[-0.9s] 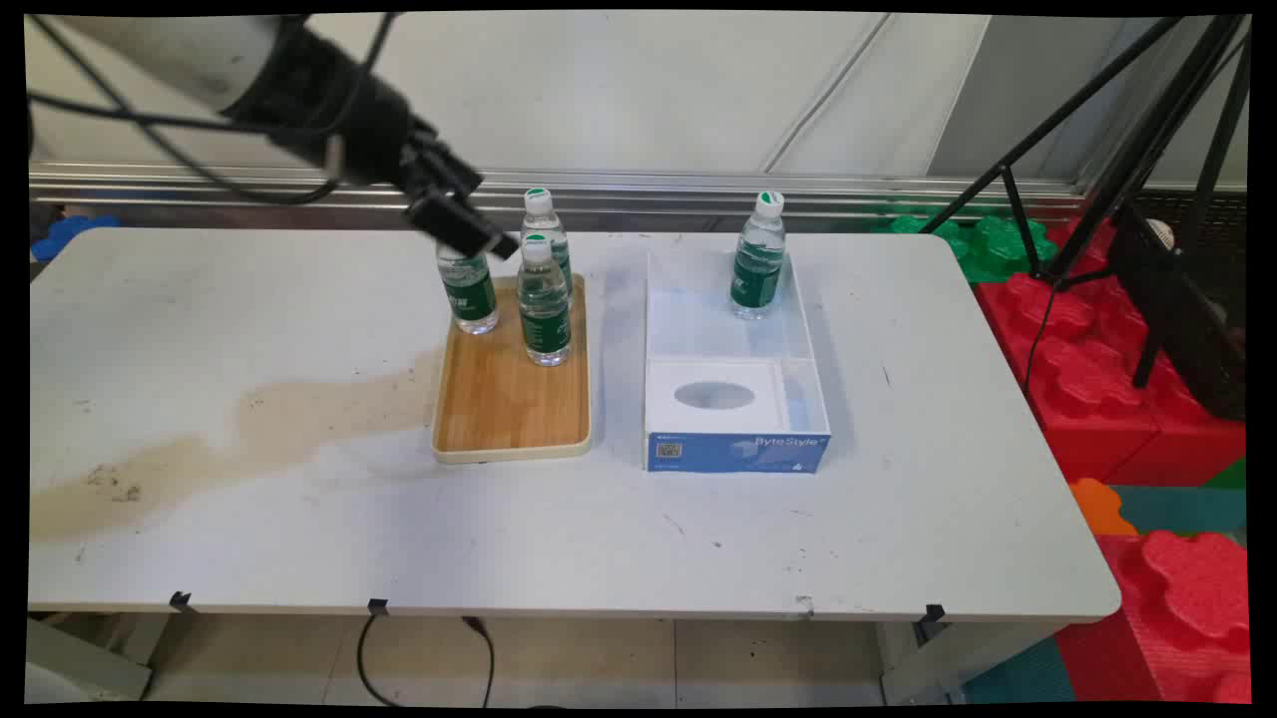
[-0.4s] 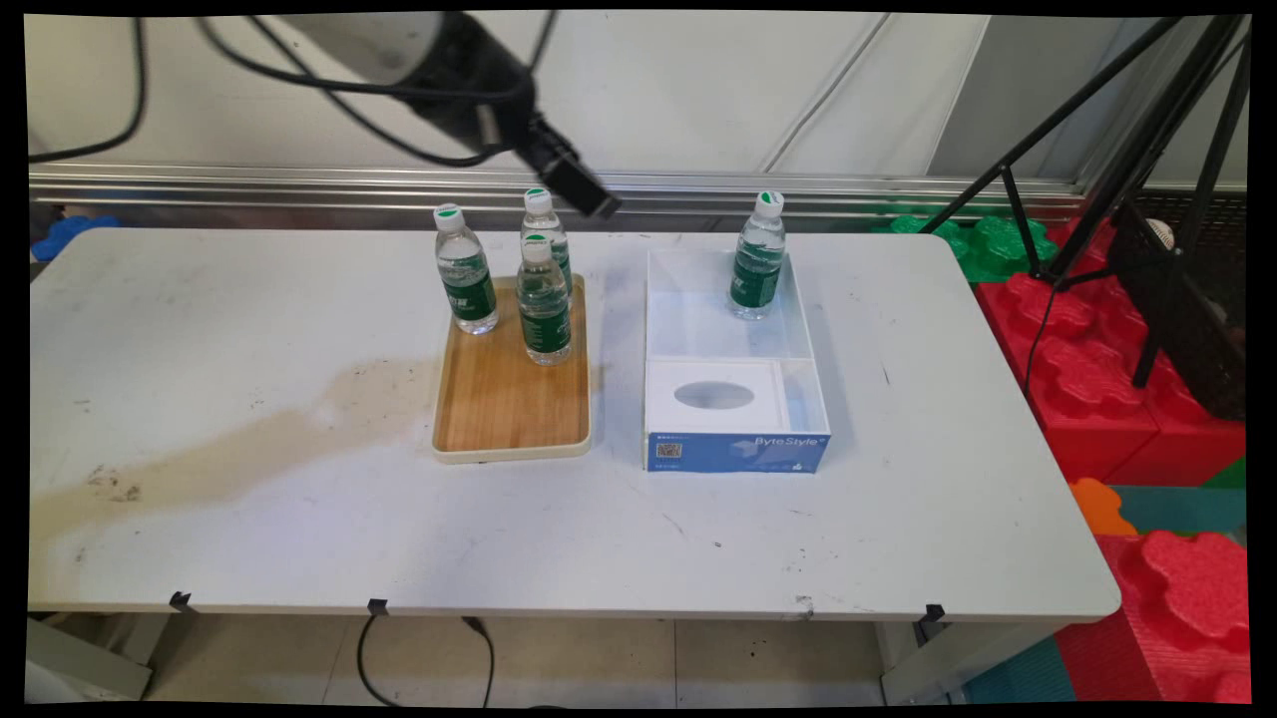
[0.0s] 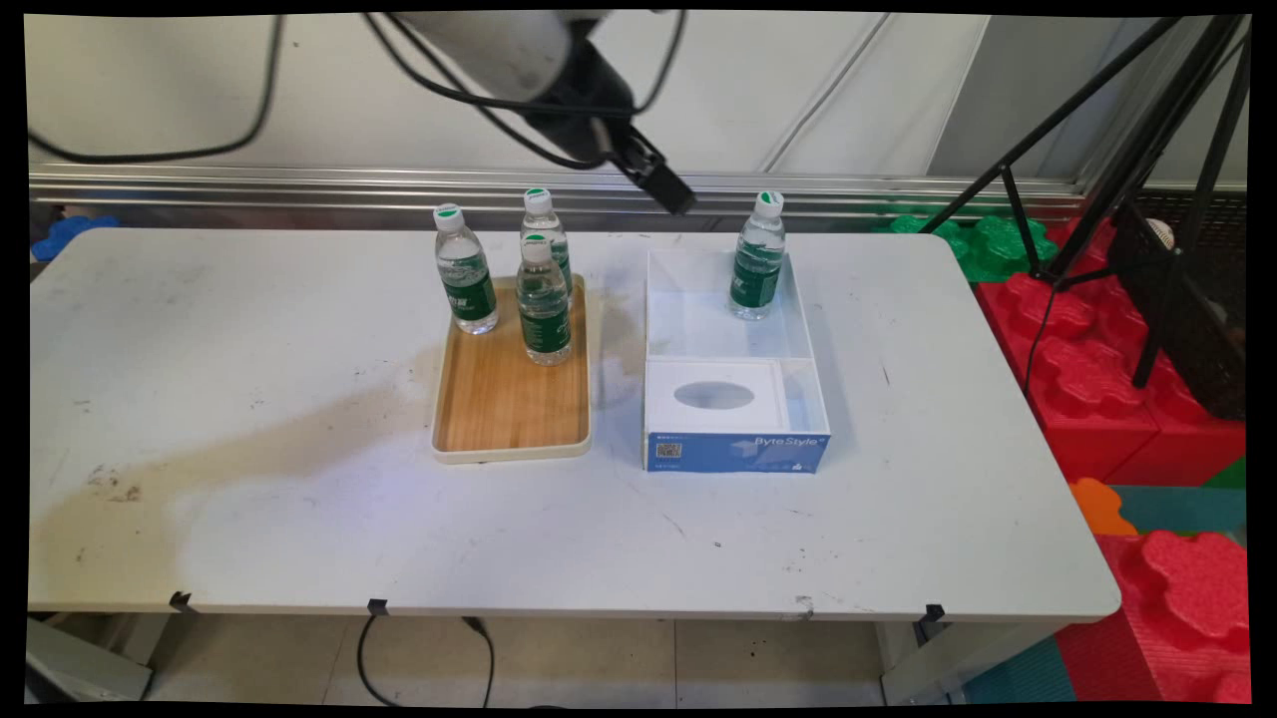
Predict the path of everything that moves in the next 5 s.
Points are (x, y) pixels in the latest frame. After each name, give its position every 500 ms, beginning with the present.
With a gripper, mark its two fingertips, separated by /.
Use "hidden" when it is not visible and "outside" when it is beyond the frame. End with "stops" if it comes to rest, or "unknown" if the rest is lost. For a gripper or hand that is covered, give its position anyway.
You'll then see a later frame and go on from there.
water bottle with green label: (758, 257) (758, 257) (759, 258) (762, 259) (762, 251) (757, 229) (752, 207) (682, 190) (580, 230) (543, 264) (516, 298)
black robot gripper: (684, 207)/(672, 191) (732, 225)/(717, 203) (768, 241)/(752, 215) (787, 256)/(772, 230) (797, 256)/(783, 231) (794, 232)/(780, 209) (790, 207)/(776, 187) (718, 194)/(705, 172) (611, 239)/(604, 210) (569, 276)/(569, 247) (538, 312)/(544, 284)

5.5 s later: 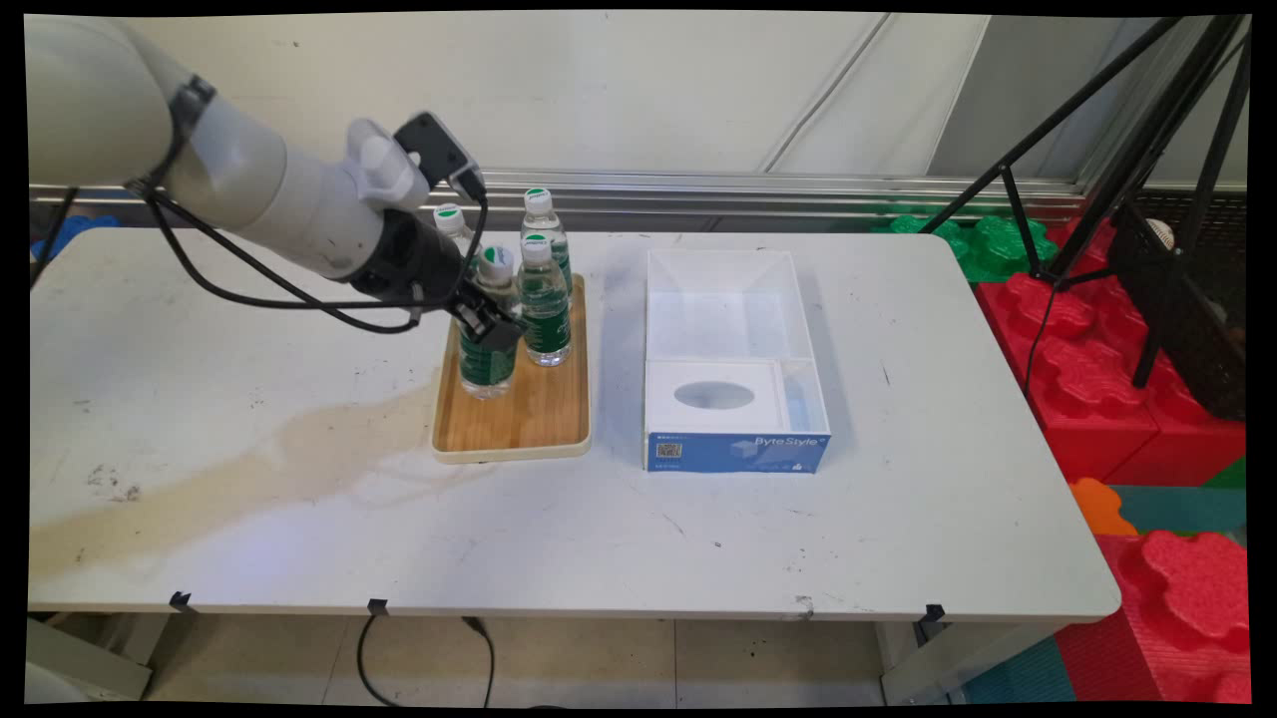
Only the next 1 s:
water bottle with green label: (491, 329) (505, 354) (505, 361)
black robot gripper: (509, 345)/(521, 319) (521, 370)/(531, 346) (523, 379)/(535, 355)

